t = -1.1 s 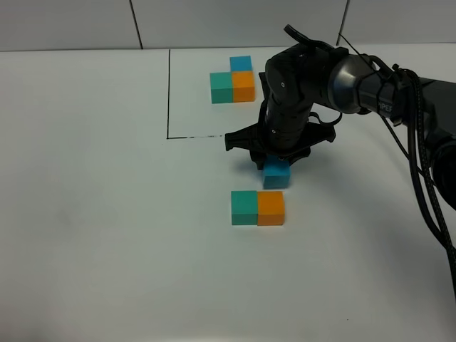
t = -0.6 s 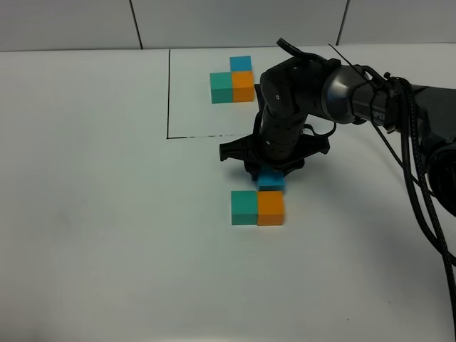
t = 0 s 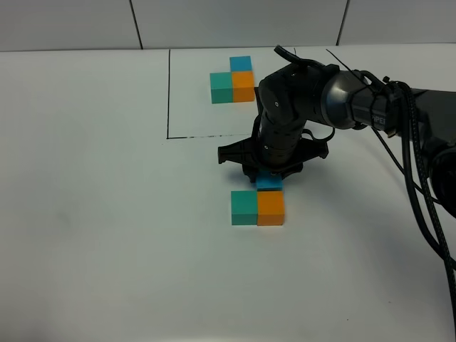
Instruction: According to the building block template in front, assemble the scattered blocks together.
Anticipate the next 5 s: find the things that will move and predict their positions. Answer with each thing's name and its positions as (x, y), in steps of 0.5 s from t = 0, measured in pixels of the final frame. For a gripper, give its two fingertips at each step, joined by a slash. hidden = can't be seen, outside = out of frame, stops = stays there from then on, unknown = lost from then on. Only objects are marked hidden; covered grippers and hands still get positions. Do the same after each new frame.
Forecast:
black robot gripper: (253, 181)/(284, 177) (252, 181)/(283, 178) (252, 182)/(283, 179) (252, 182)/(282, 180) (251, 183)/(282, 181) (250, 186)/(281, 182) (249, 187)/(280, 182) (248, 186)/(280, 182) (237, 184)/(284, 175) (241, 171)/(297, 158) (293, 127)/(351, 113)

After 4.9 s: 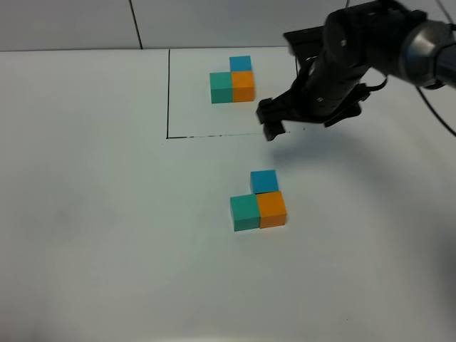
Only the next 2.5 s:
black robot gripper: (271, 139)/(327, 126) (363, 93)/(424, 78) (415, 134)/(440, 148) outside outside outside

